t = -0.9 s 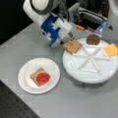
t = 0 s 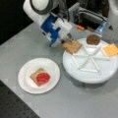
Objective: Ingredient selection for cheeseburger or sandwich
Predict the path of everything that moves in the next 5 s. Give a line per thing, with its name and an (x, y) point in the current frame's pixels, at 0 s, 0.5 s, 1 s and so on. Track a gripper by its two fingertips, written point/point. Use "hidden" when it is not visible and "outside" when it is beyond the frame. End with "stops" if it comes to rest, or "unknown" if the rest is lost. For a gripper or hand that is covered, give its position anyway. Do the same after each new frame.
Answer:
tan bread slice: (72, 46) (72, 44) (72, 40) (72, 35) (72, 32) (69, 33) (64, 34) (60, 36) (57, 38) (53, 43) (49, 48)
gripper: (68, 45)/(73, 41) (70, 43)/(71, 42) (70, 41)/(70, 40) (68, 32)/(69, 31) (69, 30)/(70, 29) (67, 30)/(68, 30) (62, 31)/(63, 30) (60, 30)/(60, 30) (55, 34)/(56, 34) (51, 40)/(52, 40) (47, 45)/(48, 45)

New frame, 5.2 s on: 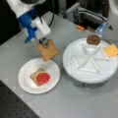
tan bread slice: (48, 50) (45, 58) (42, 64) (41, 67) (41, 69) (42, 72) (40, 73) (41, 77) (43, 83) (44, 85) (44, 85)
gripper: (46, 47)/(47, 47) (43, 56)/(44, 56) (40, 61)/(40, 61) (39, 64)/(40, 64) (40, 66)/(40, 66) (41, 69)/(41, 69) (39, 70)/(40, 69) (37, 70)/(41, 69) (37, 70)/(43, 69) (37, 66)/(43, 64) (36, 54)/(41, 53)

